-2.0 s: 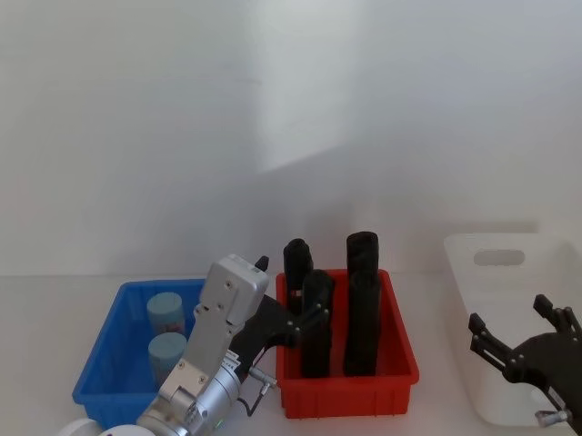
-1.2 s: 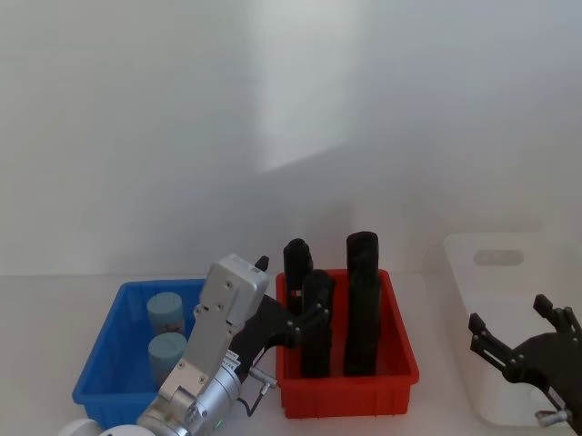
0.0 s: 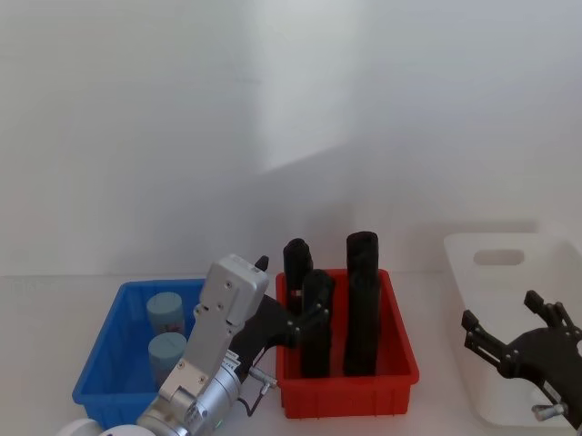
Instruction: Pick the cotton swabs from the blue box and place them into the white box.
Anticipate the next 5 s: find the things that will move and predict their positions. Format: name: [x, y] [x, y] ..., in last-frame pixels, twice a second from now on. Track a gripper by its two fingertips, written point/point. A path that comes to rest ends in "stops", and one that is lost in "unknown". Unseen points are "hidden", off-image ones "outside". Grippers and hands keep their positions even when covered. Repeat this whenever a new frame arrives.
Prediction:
black roll of garbage bags: [363, 327] [363, 327] [363, 327] [363, 327] [363, 327] [363, 327] [360, 322] [358, 317] [356, 312] [370, 272] [413, 240]
right gripper: [467, 313]/[530, 293] [435, 301]/[487, 281] [405, 306]/[447, 280] [376, 311]/[406, 280] [351, 310]/[390, 282] [342, 310]/[378, 282] [344, 303]/[375, 279] [347, 296]/[372, 276] [349, 290]/[369, 273] [366, 253]/[388, 234] [409, 221]/[432, 201]

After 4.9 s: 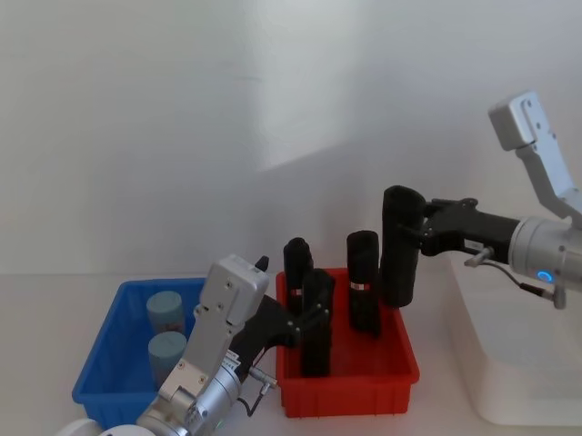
black roll of garbage bags: [400, 246] [463, 213] [532, 215] [578, 246] [577, 258] [570, 242] [547, 316] [504, 344] [510, 347] stops
left gripper: [265, 258]/[323, 306] [265, 258]/[323, 306] [265, 258]/[323, 306] [265, 258]/[323, 306] [265, 258]/[323, 306] [265, 258]/[323, 306] [265, 258]/[323, 306] [265, 258]/[323, 306] [242, 248]/[302, 291] [206, 253]/[266, 290] [167, 277]/[227, 307]
right gripper: [397, 226]/[419, 207] [457, 200]/[482, 179] [514, 199]/[542, 180] outside outside [577, 224]/[580, 211] [552, 223]/[580, 211] [536, 231]/[580, 218] stops

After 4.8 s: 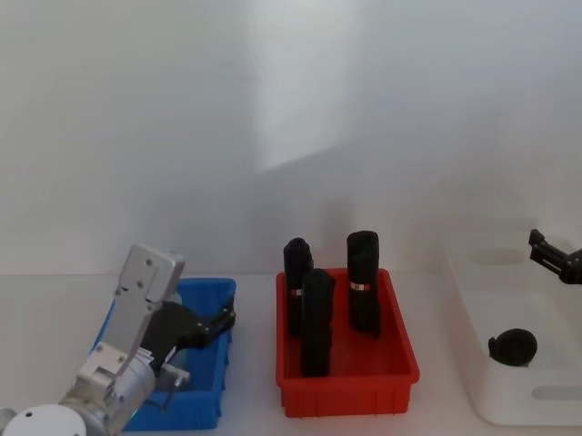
cotton swab jar with blue lid: [169, 362] [169, 362] [169, 362] [169, 362] [169, 362] [169, 362] [169, 362] [169, 362] [171, 361] [173, 361] [174, 347]
left gripper: [170, 270]/[231, 301] [162, 287]/[220, 315] [154, 305]/[209, 330] [149, 320]/[200, 343] [150, 325]/[201, 349] [151, 331]/[201, 354] [152, 332]/[202, 356] [151, 335]/[200, 359] [152, 339]/[196, 359] [156, 342]/[192, 358] [156, 327]/[193, 342]

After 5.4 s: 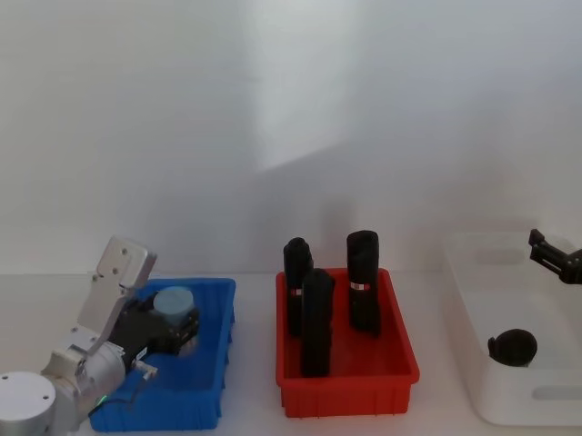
cotton swab jar with blue lid: [177, 321] [205, 259] [254, 221] [304, 208] [347, 203] [349, 195] [361, 211] [371, 222] [376, 227] stops
left gripper: [158, 295]/[196, 312] [182, 234]/[221, 250] [228, 196]/[269, 215] [277, 180]/[319, 202] [321, 171]/[363, 197] [325, 163]/[366, 191] [338, 178]/[380, 209] [350, 189]/[391, 223] [355, 194]/[396, 228] stops
right gripper: [534, 233]/[580, 220] [530, 232]/[580, 219] [504, 237]/[560, 221] [470, 245]/[522, 222] [437, 252]/[483, 222] [401, 263]/[439, 219] [381, 271]/[411, 219] [371, 271]/[400, 217] [363, 268]/[392, 214] [364, 263]/[387, 217] [366, 257]/[384, 223]

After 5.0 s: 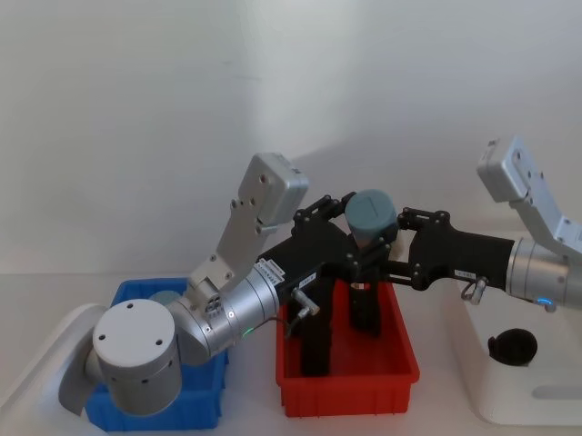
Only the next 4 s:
cotton swab jar with blue lid: [375, 226] [374, 225] [394, 219] [447, 215] [507, 215] [566, 226] [560, 224] [520, 331] [504, 322]
right gripper: [366, 257]/[384, 223] [366, 256]/[384, 221] [382, 248]/[406, 216] [430, 241]/[461, 212] [485, 237]/[523, 212] [541, 245]/[580, 227] [533, 241]/[578, 232] [515, 233]/[560, 221] [507, 229]/[554, 216]

